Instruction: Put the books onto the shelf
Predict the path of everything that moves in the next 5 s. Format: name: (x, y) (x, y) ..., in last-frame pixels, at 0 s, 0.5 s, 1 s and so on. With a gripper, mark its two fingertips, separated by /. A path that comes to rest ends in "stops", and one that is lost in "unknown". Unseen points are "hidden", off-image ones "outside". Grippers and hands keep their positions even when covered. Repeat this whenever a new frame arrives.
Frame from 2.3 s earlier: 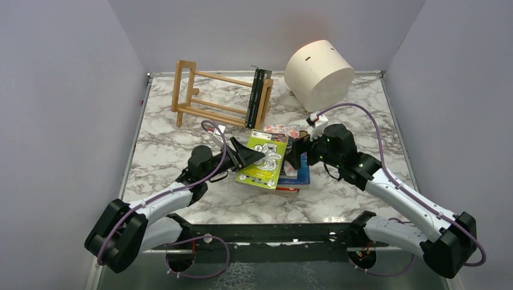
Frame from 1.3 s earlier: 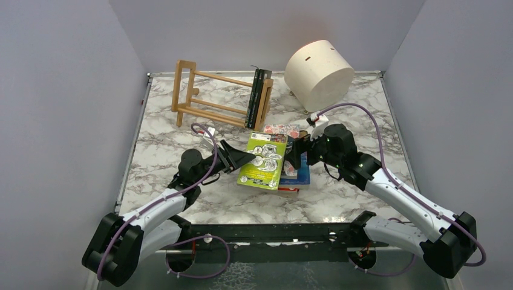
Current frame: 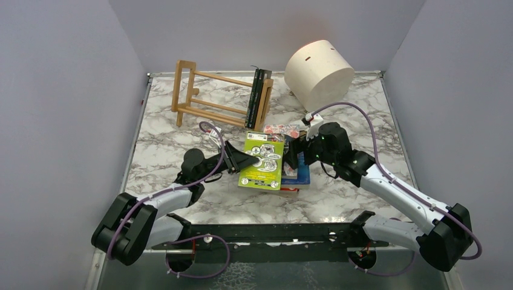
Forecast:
lime green book: (262, 160) (261, 157) (260, 153) (261, 145) (262, 138) (261, 133) (249, 109) (219, 82) (221, 89) (229, 85) (238, 92)
robot's left gripper: (257, 160)/(259, 158) (259, 157)/(259, 157) (257, 152)/(257, 151) (257, 142)/(258, 142) (258, 139)/(259, 138) (258, 135)/(259, 135) (245, 108)/(247, 107) (210, 80)/(215, 80) (216, 89)/(220, 89) (224, 80)/(229, 81) (233, 91)/(237, 91)
robot's right gripper: (283, 157)/(302, 147) (283, 155)/(302, 146) (290, 142)/(311, 139) (294, 133)/(310, 134) (297, 123)/(308, 125) (300, 125)/(313, 127) (300, 123)/(321, 126) (306, 123)/(327, 126) (303, 128)/(324, 131) (302, 129)/(323, 132) (300, 131)/(320, 134)

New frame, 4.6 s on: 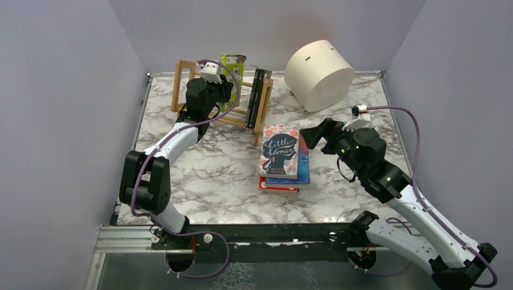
lime green book: (231, 83) (240, 94) (242, 96) stops
robot's left gripper: (225, 81)/(230, 82) (234, 92)/(238, 93) (239, 95)/(243, 96) (242, 96)/(246, 97) (242, 95)/(246, 96) (243, 96)/(247, 97) (243, 93)/(249, 95) (227, 86)/(236, 87) (240, 132)/(248, 133) (247, 148)/(259, 149) (252, 151)/(263, 150)
robot's right gripper: (302, 130)/(323, 132) (299, 132)/(320, 134) (299, 131)/(320, 134) (299, 131)/(320, 134) (298, 132)/(319, 135) (298, 132)/(319, 135) (298, 132)/(319, 135) (300, 133)/(321, 136) (307, 140)/(332, 145) (304, 144)/(329, 148) (300, 146)/(325, 148)

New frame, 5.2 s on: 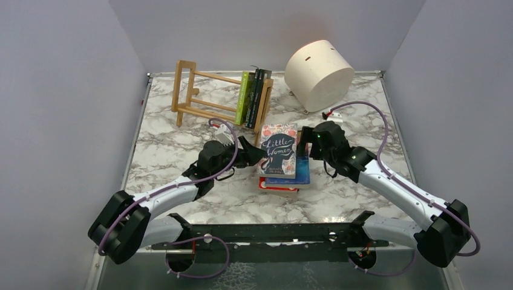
Little Women book: (278, 151) (276, 151) (275, 151) (276, 150) (277, 149) (279, 149) (274, 138) (243, 94) (221, 75) (215, 80) (222, 87)
robot's left gripper: (255, 153)/(266, 152) (260, 151)/(270, 150) (263, 148)/(273, 147) (262, 146)/(271, 146) (267, 150)/(275, 150) (275, 148)/(280, 148) (277, 146)/(280, 146) (236, 93)/(242, 94) (198, 72)/(204, 72) (206, 79)/(211, 80) (218, 85)/(223, 86)

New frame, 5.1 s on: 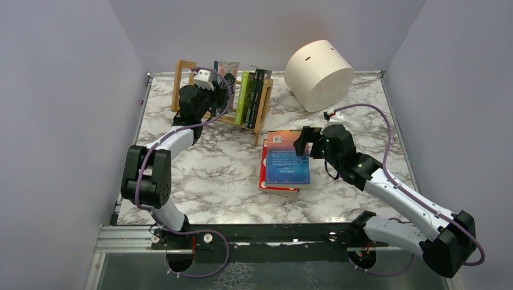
Little Women book: (224, 89) (229, 93) (232, 95) stops
robot's left gripper: (220, 87)/(224, 88) (227, 92)/(231, 93) (231, 93)/(235, 94) (233, 93)/(237, 94) (234, 93)/(238, 94) (228, 86)/(242, 90) (213, 78)/(228, 80) (241, 119)/(255, 122) (247, 140)/(261, 142) (252, 149)/(265, 151) (254, 155)/(268, 156)
robot's right gripper: (295, 142)/(318, 142) (295, 142)/(318, 143) (295, 142)/(318, 143) (295, 143)/(318, 143) (295, 143)/(318, 143) (295, 143)/(318, 143) (299, 143)/(323, 145) (314, 146)/(340, 151) (313, 150)/(339, 153) (304, 149)/(329, 150) (301, 149)/(325, 149)

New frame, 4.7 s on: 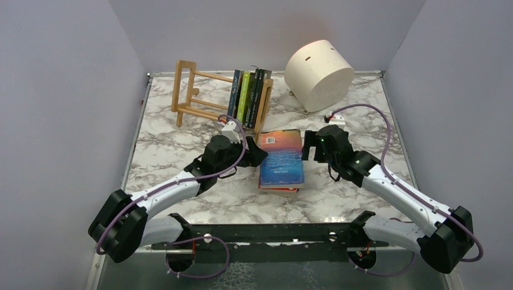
blue and orange book: (281, 159) (279, 160) (277, 160) (276, 160) (276, 160) (276, 158) (276, 156) (277, 155) (273, 147) (263, 129) (236, 82)
robot's left gripper: (253, 152)/(267, 153) (255, 155)/(269, 156) (260, 158)/(271, 158) (259, 158)/(269, 158) (258, 158)/(269, 158) (259, 151)/(269, 151) (266, 151)/(276, 152) (275, 154)/(279, 154) (277, 154)/(280, 155) (268, 133)/(273, 135) (228, 88)/(235, 91)

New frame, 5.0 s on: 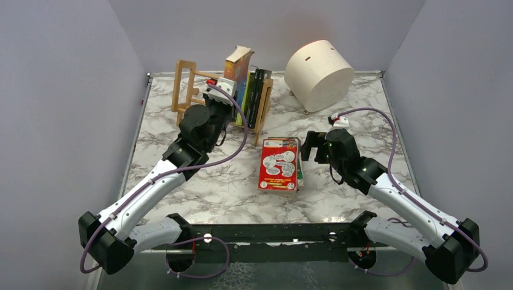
blue and orange book: (236, 82) (200, 78) (216, 86) (219, 88) (222, 90) (224, 91) stops
robot's left gripper: (227, 87)/(234, 90) (197, 77)/(203, 78) (212, 84)/(217, 85) (216, 89)/(221, 90) (218, 89)/(223, 90) (220, 89)/(224, 90) (218, 75)/(227, 77) (215, 70)/(224, 73) (204, 75)/(216, 75) (193, 86)/(217, 85) (184, 103)/(208, 102)
robot's right gripper: (301, 147)/(325, 148) (302, 147)/(325, 147) (298, 146)/(322, 145) (298, 145)/(322, 144) (298, 145)/(322, 144) (297, 144)/(321, 144) (297, 144)/(321, 143) (297, 144)/(321, 143) (294, 137)/(318, 136) (272, 116)/(295, 113) (264, 114)/(287, 111)

